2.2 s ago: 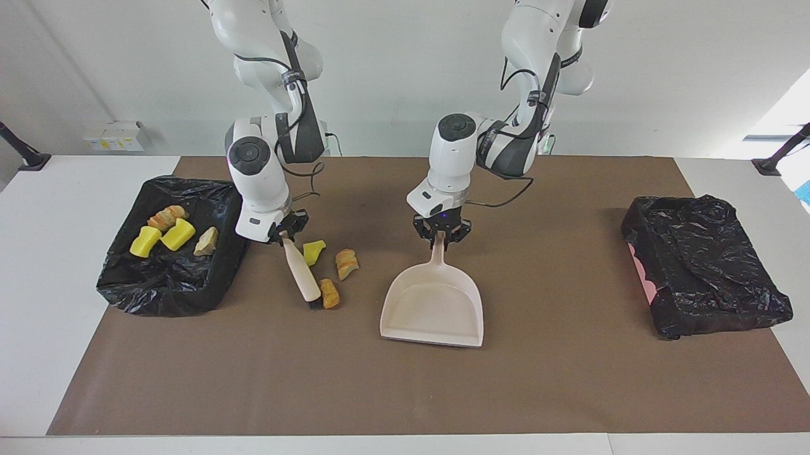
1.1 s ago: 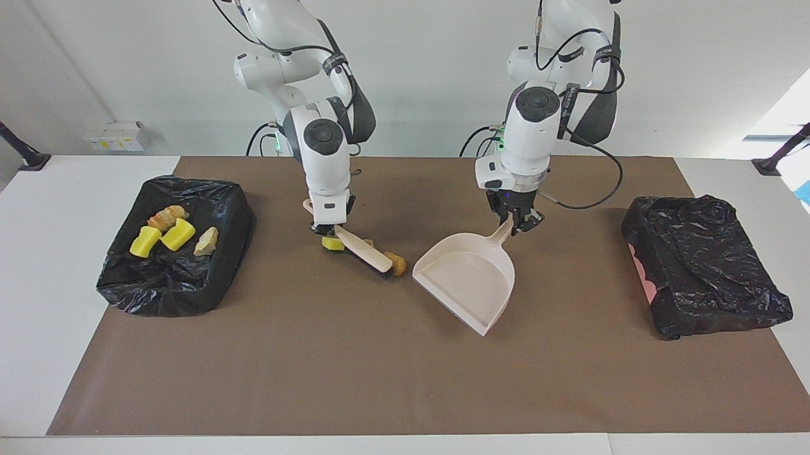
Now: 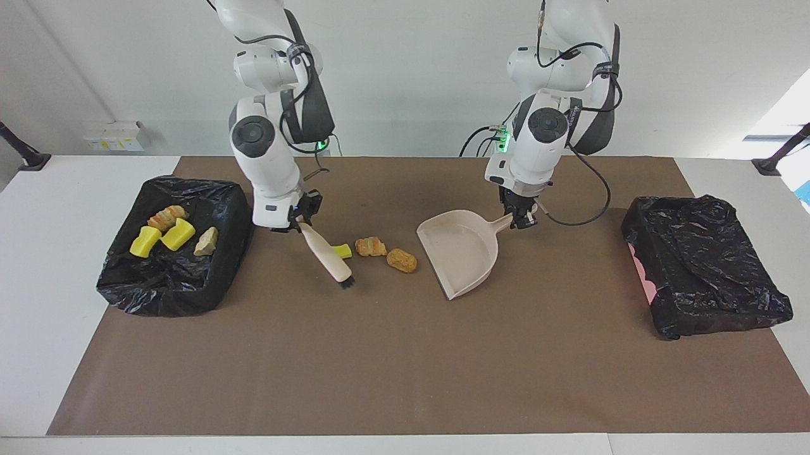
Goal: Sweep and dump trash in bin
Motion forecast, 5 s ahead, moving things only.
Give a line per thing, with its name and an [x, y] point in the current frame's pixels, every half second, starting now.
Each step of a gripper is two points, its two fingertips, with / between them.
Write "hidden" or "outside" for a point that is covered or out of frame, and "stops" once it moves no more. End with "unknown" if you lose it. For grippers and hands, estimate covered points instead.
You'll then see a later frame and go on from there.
beige hand brush: [324, 252] [299, 241] [316, 236] [374, 241] [408, 234] [392, 235] [383, 226] [399, 203] [425, 187] [435, 188] [435, 188]
beige dustpan: [461, 250] [452, 252] [452, 252] [452, 252] [452, 252] [452, 253] [469, 262] [507, 273] [582, 259] [660, 244] [713, 239]
yellow and green sponge piece: [337, 253] [337, 253] [343, 255] [397, 264] [434, 258] [449, 257] [473, 267] [511, 279] [586, 265] [662, 250] [713, 244]
striped toy croissant: [370, 246] [370, 246] [370, 246] [399, 243] [427, 236] [437, 236] [454, 246] [484, 260] [554, 246] [627, 232] [675, 228]
brown toy bread roll: [401, 260] [401, 260] [401, 260] [420, 258] [447, 249] [459, 246] [480, 252] [515, 261] [589, 246] [667, 232] [719, 228]
robot's left gripper: [500, 222]/[505, 231] [499, 222]/[504, 231] [498, 222]/[504, 230] [498, 221]/[504, 230] [498, 221]/[504, 230] [496, 220]/[502, 229] [496, 220]/[504, 227] [543, 220]/[554, 226] [615, 202]/[627, 208] [690, 191]/[703, 198] [745, 191]/[759, 197]
robot's right gripper: [275, 225]/[284, 222] [299, 205]/[308, 205] [318, 208]/[327, 207] [365, 216]/[373, 215] [411, 204]/[419, 201] [386, 206]/[394, 204] [366, 201]/[375, 199] [399, 167]/[408, 167] [422, 157]/[430, 157] [431, 167]/[439, 167] [427, 166]/[449, 166]

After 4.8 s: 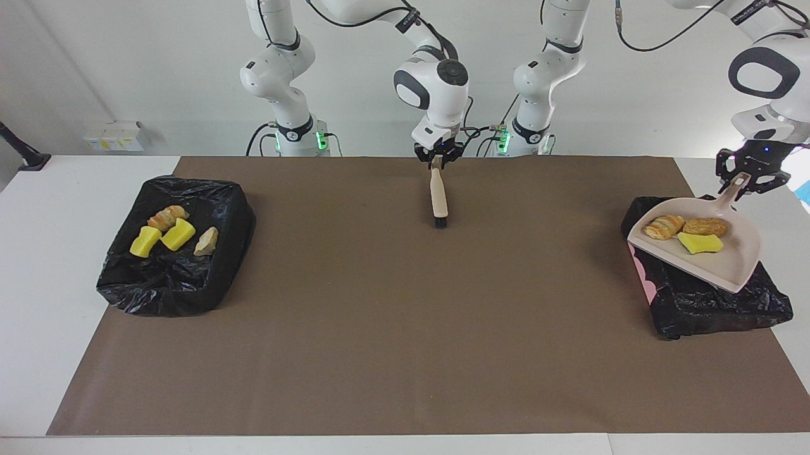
beige dustpan: [699, 238] [734, 240] [758, 230] [767, 234] [774, 237] [772, 237] [695, 244] [590, 250] [519, 258] [444, 282] [421, 292]
yellow and green sponge piece: [700, 243] [730, 246] [723, 245] [716, 250] [709, 254] [694, 265] hidden [694, 265] stops
striped toy croissant: [663, 226] [692, 230] [696, 228] [696, 228] [697, 230] [704, 240] hidden [704, 240] stops
brown toy bread roll: [706, 226] [737, 230] [733, 229] [726, 235] [715, 241] [673, 257] hidden [673, 257] stops
robot's left gripper: [725, 191]/[739, 197] [781, 189]/[796, 195] outside outside outside outside [743, 189]/[757, 197] [609, 192]/[623, 196] [498, 206]/[510, 208] [429, 238]/[440, 239] [404, 249]/[415, 250]
robot's right gripper: [430, 167]/[442, 167] [425, 163]/[456, 164] [408, 158]/[443, 159] [378, 162]/[416, 159] [329, 173]/[368, 164] [263, 190]/[304, 178] [179, 191]/[223, 185] [167, 164]/[215, 163] [178, 163]/[224, 164] [176, 150]/[222, 151] [177, 150]/[224, 151]

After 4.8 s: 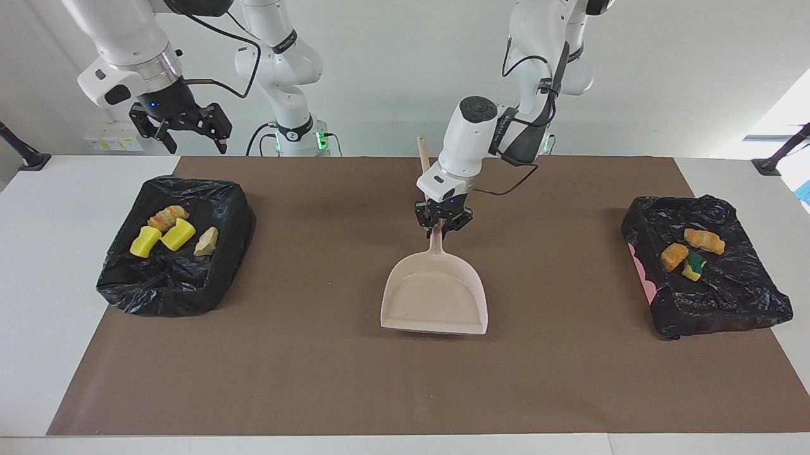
beige dustpan: [434, 286] [405, 299] stops
robot's left gripper: [419, 245]/[431, 247] [398, 251]/[409, 252] [394, 249]/[417, 250] [416, 242]/[451, 242] [471, 235]/[507, 237] [530, 221]/[566, 226] [574, 220]/[611, 224] [614, 209]/[655, 212] [628, 176]/[674, 178] [624, 160]/[669, 164] [618, 155]/[662, 161]

